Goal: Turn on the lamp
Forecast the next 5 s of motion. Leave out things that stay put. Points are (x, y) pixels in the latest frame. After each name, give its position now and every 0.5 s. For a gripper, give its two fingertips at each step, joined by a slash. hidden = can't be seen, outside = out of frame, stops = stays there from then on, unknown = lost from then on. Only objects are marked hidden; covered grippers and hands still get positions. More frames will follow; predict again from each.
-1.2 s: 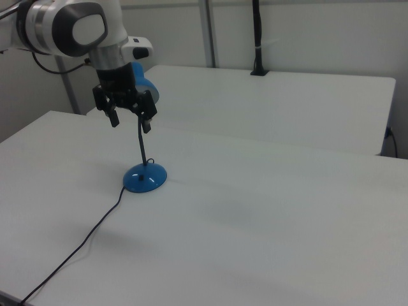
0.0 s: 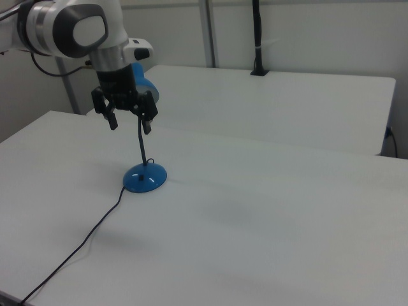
gripper: (147, 132)/(117, 129) (147, 147)/(115, 148) (137, 157)/(136, 157) (138, 166)/(138, 166) (139, 172)/(139, 172) (141, 176)/(140, 176) (141, 176)/(141, 176) (141, 176)/(141, 176) (126, 179)/(119, 178) (139, 150)/(109, 147) (153, 133)/(122, 128)

